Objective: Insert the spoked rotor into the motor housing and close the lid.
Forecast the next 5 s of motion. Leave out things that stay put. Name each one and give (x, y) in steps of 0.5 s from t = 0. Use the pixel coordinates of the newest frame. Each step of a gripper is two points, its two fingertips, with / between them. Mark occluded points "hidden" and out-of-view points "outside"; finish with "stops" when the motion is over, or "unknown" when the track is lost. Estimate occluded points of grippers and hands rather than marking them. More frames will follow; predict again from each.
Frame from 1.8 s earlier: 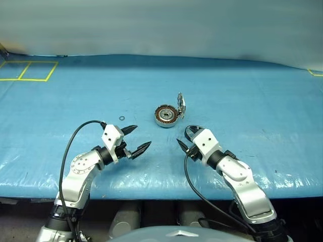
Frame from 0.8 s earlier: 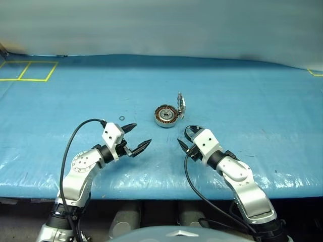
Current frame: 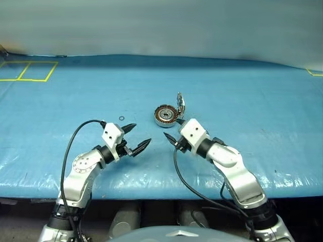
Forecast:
round motor housing: (166, 116) (166, 116) (166, 116) (167, 117) (167, 133) (163, 142) (159, 146) (157, 146) stops
round motor lid: (181, 105) (182, 105) (182, 105) (182, 105) (177, 116) (168, 124) (163, 128) (161, 126) stops
left gripper: (137, 124)/(151, 139) (134, 127)/(149, 139) (133, 127)/(149, 139) (134, 127)/(150, 139) (132, 126)/(148, 137) (132, 126)/(148, 137) (133, 127)/(150, 138) (135, 128)/(150, 139) (136, 129)/(151, 140) (138, 137)/(151, 154) (138, 145)/(149, 165)
right gripper: (175, 119)/(164, 132) (168, 113)/(160, 125) (166, 113)/(162, 124) (169, 116)/(166, 127) (170, 132)/(171, 144) (165, 140)/(170, 151) (160, 145)/(168, 154) (156, 144)/(167, 157) (155, 142)/(163, 161) (156, 143)/(159, 165) (158, 144)/(159, 164)

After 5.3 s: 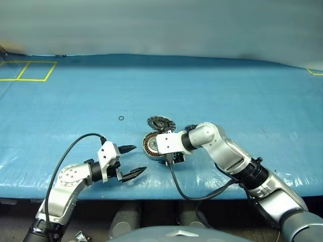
round motor housing: (156, 146) (156, 146) (157, 143) (159, 139) stops
round motor lid: (162, 124) (163, 124) (164, 124) (164, 120) (158, 118) stops
small black washer ring: (122, 118) (122, 118) (122, 118) (122, 118) (122, 118) (122, 118) (122, 118) (122, 118) (122, 118) (123, 119) (127, 122)
left gripper: (137, 147)/(147, 167) (137, 148)/(147, 168) (138, 147)/(148, 168) (139, 147)/(149, 168) (140, 148)/(150, 168) (129, 137)/(142, 152) (111, 119)/(129, 127) (113, 116)/(131, 121) (116, 116)/(133, 120) (119, 118)/(132, 120) (125, 120)/(131, 122)
right gripper: (158, 143)/(158, 162) (158, 145)/(159, 159) (159, 142)/(162, 155) (160, 138)/(164, 151) (157, 136)/(164, 152) (169, 136)/(165, 152) (166, 140)/(158, 153) (161, 140)/(154, 154) (165, 139)/(158, 153) (166, 139)/(160, 153) (169, 139)/(162, 152)

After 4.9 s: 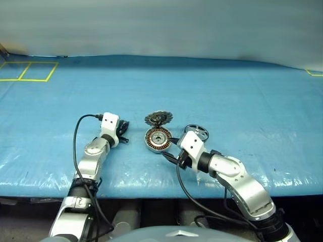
small black washer ring: (125, 122) (136, 124) (152, 139) (159, 137) (158, 139) (158, 138) stops
left gripper: (123, 120)/(129, 122) (135, 122)/(139, 126) (151, 136)/(154, 141) (158, 134)/(162, 139) (156, 136)/(159, 141) (157, 134)/(159, 140) (157, 133)/(161, 139) stops
right gripper: (168, 139)/(161, 152) (176, 141)/(168, 152) (183, 148)/(174, 157) (181, 146)/(171, 155) (184, 145)/(172, 151) (177, 148)/(167, 157) (176, 151)/(166, 160) stops

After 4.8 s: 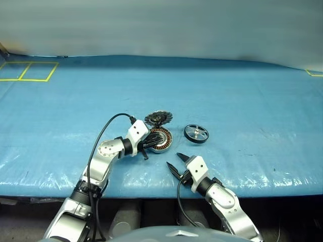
left gripper: (159, 134)/(163, 139) (159, 133)/(163, 140) (160, 130)/(165, 140) (152, 140)/(158, 150) (144, 145)/(152, 154) (142, 145)/(150, 154) (141, 145)/(149, 155) (145, 141)/(153, 153) (149, 138)/(157, 150) (151, 138)/(158, 150) (152, 139)/(159, 151)
right gripper: (177, 153)/(167, 162) (177, 153)/(167, 162) (177, 153)/(167, 162) (176, 148)/(171, 152) (165, 138)/(163, 140) (157, 134)/(156, 136) (157, 136)/(155, 138) (174, 129)/(171, 135) (191, 121)/(187, 131) (201, 126)/(197, 138) (203, 129)/(200, 143)

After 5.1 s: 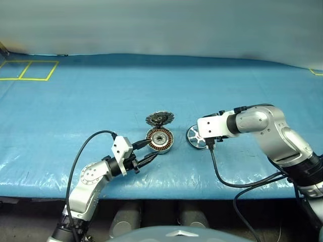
spoked rotor: (198, 137) (198, 135) (198, 135) (197, 135) (187, 135) (175, 135) (165, 136) (165, 136) (164, 137) (160, 138) (158, 139)
left gripper: (152, 140)/(159, 151) (153, 141)/(161, 152) (153, 141)/(161, 152) (153, 141)/(161, 153) (149, 139)/(157, 150) (143, 136)/(151, 146) (141, 136)/(148, 146) (144, 137)/(152, 147) stops
right gripper: (203, 129)/(201, 143) (201, 127)/(199, 143) (199, 127)/(197, 143) (198, 127)/(195, 143) (188, 128)/(185, 143) (177, 130)/(173, 143) (169, 131)/(164, 143) (169, 131)/(164, 144) (168, 131)/(163, 145) (169, 130)/(164, 149) (162, 131)/(159, 137)

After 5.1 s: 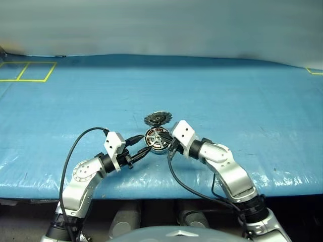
round motor lid: (158, 118) (158, 118) (158, 118) (158, 118) (158, 118) (158, 118) (159, 119) (160, 125) (160, 137) stops
left gripper: (145, 135)/(153, 146) (145, 135)/(153, 146) (145, 135)/(153, 146) (141, 135)/(149, 145) (134, 126)/(143, 134) (137, 98)/(139, 100) (163, 105)/(164, 107) (169, 118)/(170, 120) (172, 139)/(173, 142) (174, 131)/(175, 133) (151, 142)/(152, 144)
right gripper: (160, 132)/(158, 134) (158, 129)/(156, 131) (158, 125)/(156, 127) (162, 132)/(160, 134) (169, 158)/(167, 160) (171, 157)/(170, 159) (171, 155)/(170, 157) (173, 156)/(171, 158) (174, 155)/(172, 157) (173, 151)/(172, 153) (169, 129)/(165, 133)

